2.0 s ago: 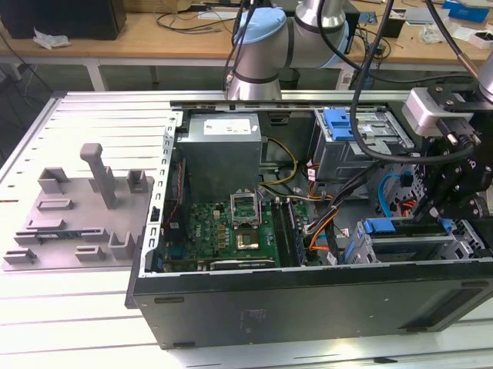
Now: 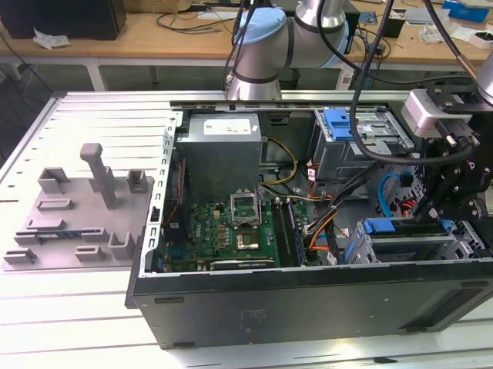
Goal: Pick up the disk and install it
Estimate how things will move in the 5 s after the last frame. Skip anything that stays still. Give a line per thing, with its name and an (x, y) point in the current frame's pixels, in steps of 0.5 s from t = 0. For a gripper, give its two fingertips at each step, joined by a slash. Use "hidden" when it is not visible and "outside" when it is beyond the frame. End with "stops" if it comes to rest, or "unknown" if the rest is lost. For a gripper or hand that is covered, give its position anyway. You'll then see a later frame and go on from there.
gripper: (423, 217)/(425, 221) (422, 214)/(426, 223) (422, 210)/(429, 223) (426, 204)/(433, 217) (429, 197)/(436, 210) (431, 191)/(438, 204) stops

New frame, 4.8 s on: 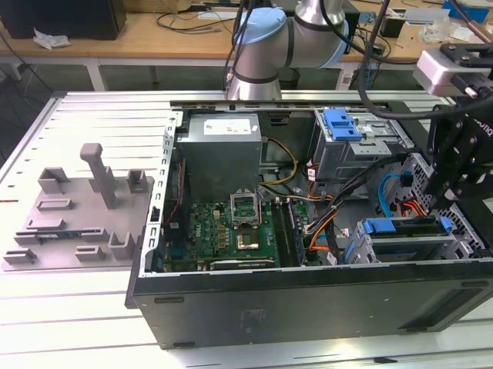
gripper: (432, 193)/(440, 206) (431, 189)/(439, 201) (432, 189)/(441, 200) (431, 185)/(440, 196) (424, 174)/(433, 183) (421, 169)/(430, 178) (415, 167)/(424, 175) (410, 167)/(418, 175) (411, 164)/(420, 173) (408, 163)/(417, 172) (409, 170)/(418, 179)

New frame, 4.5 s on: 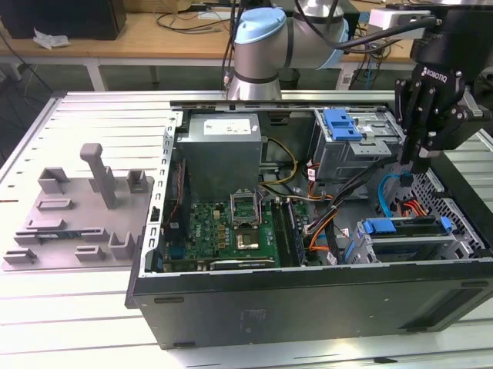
gripper: (408, 163)/(417, 172) (409, 170)/(418, 179) (409, 171)/(418, 179) (409, 171)/(418, 180) (408, 173)/(416, 182) (405, 171)/(414, 180) (405, 171)/(414, 180) (405, 172)/(414, 180) (403, 172)/(412, 180) stops

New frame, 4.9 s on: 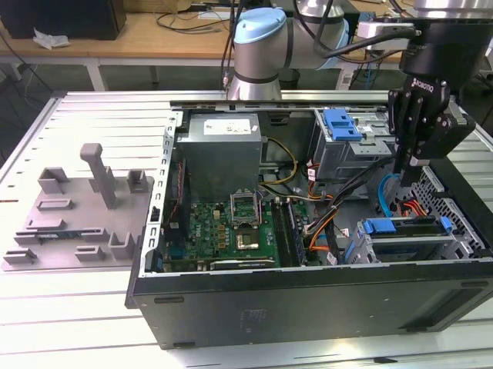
gripper: (401, 173)/(409, 181) (403, 175)/(411, 182) (403, 175)/(411, 182) (402, 176)/(410, 183) (402, 176)/(410, 184) (405, 179)/(407, 181) (405, 179)/(407, 181) (405, 179)/(407, 181) (405, 179)/(407, 181) (406, 183)/(409, 185) (410, 189)/(413, 192)

